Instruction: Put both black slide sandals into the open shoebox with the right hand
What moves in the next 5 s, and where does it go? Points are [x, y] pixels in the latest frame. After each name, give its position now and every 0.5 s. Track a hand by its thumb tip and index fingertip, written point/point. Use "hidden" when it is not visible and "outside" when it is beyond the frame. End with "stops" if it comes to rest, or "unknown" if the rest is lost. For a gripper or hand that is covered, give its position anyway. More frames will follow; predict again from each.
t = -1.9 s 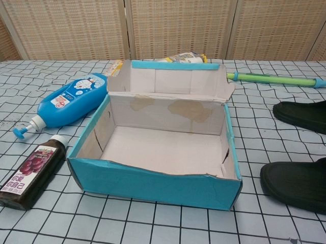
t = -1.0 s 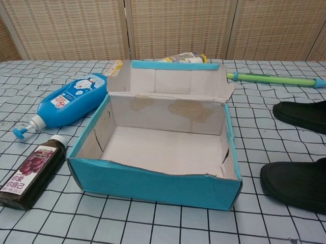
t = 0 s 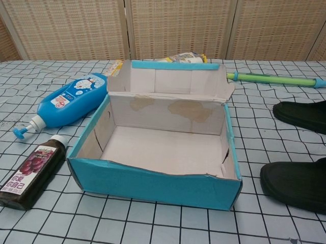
black slide sandal: [303, 185] [305, 181] [308, 156] [291, 123] [207, 123] [171, 128] [170, 132] [166, 137] [166, 145] [174, 152] [174, 154]
open turquoise shoebox: [159, 140] [159, 140] [159, 140] [159, 140] [159, 140] [160, 140] [163, 141] [162, 142] [164, 142] [171, 140] [174, 138]
right robot hand: outside outside outside outside [222, 136]/[194, 86] [198, 139]/[177, 96] [186, 142]/[171, 104] [177, 145]/[164, 110] [181, 154]/[164, 120] [191, 148]/[171, 100] [214, 121]/[193, 72]

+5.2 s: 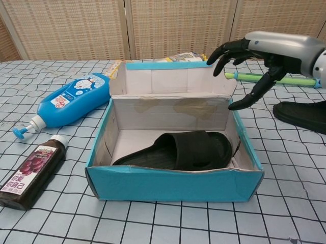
black slide sandal: [308, 116] [308, 116] [308, 116] [308, 116] [308, 110] [308, 114] [308, 115] [308, 115] [311, 102] [308, 71] [259, 64]
right robot hand: [228, 108]/[207, 64] [304, 67]/[321, 58] outside outside outside outside outside outside outside outside [259, 100]/[251, 50]

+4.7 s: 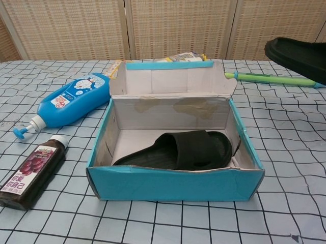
black slide sandal: [174, 154] [174, 154] [174, 154] [182, 154] [182, 158] [175, 161] stops
black slide sandal: [306, 59] [228, 68] [166, 98] [176, 118] [177, 126] [176, 130] [176, 125] [175, 126] [173, 127] [172, 132] [174, 133]
open turquoise shoebox: [174, 137] [174, 137] [175, 137] [182, 136] [183, 138] [178, 141] stops
right robot hand: outside [259, 100]/[251, 50] [200, 124]/[185, 82] [211, 145]/[192, 106] [213, 152]/[192, 113] [210, 155]/[191, 113] [219, 147]/[193, 85] [190, 134]/[182, 99] [162, 130]/[166, 111] [150, 137]/[154, 128] [152, 138]/[154, 127]

